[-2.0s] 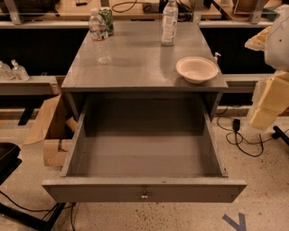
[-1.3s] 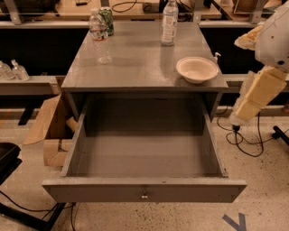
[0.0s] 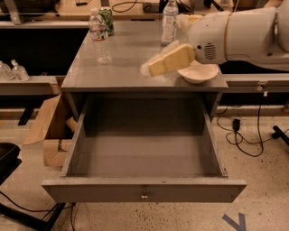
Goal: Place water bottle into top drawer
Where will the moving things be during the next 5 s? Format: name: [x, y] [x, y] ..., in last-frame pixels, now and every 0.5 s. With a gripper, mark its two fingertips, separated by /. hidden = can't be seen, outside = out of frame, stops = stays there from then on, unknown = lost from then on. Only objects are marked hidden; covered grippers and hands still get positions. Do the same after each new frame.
robot gripper: [144, 71]/[180, 19] [141, 67]/[178, 16] [131, 57]/[167, 14] [116, 45]/[152, 14] [106, 43]/[141, 17] [99, 45]/[133, 21] [91, 47]/[125, 25] [93, 40]/[125, 14] [92, 35]/[123, 9] [89, 32]/[118, 12] [84, 31]/[104, 17]

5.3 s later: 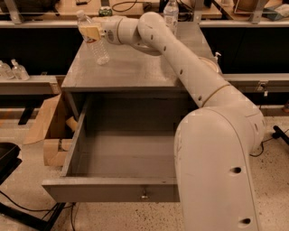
clear water bottle with red-striped label: [93, 39] [91, 40] [89, 41] [96, 33] [106, 17] [112, 25] [113, 62] [127, 81] [129, 89] [120, 94] [108, 107]
robot gripper: [81, 29]/[94, 20] [79, 30]/[92, 21] [78, 30]/[90, 22] [84, 20]/[97, 11] [93, 1]/[107, 0] [99, 7]/[116, 0] [101, 49]/[119, 39] [116, 69]/[133, 59] [118, 78]/[135, 68] [112, 85]/[126, 75] [103, 99]/[113, 88]

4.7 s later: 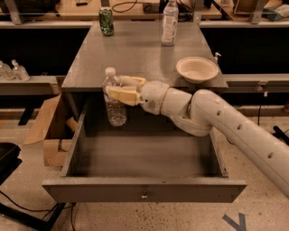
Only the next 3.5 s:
clear water bottle with red-striped label: [114, 99] [109, 111] [110, 122] [109, 130] [108, 134] stops
robot gripper: [107, 91]/[120, 80] [104, 104]/[113, 92] [106, 116]/[112, 105] [106, 125]/[111, 113] [104, 129]/[111, 118] [104, 130]/[110, 118] [103, 130]/[110, 118] [101, 132]/[113, 113]

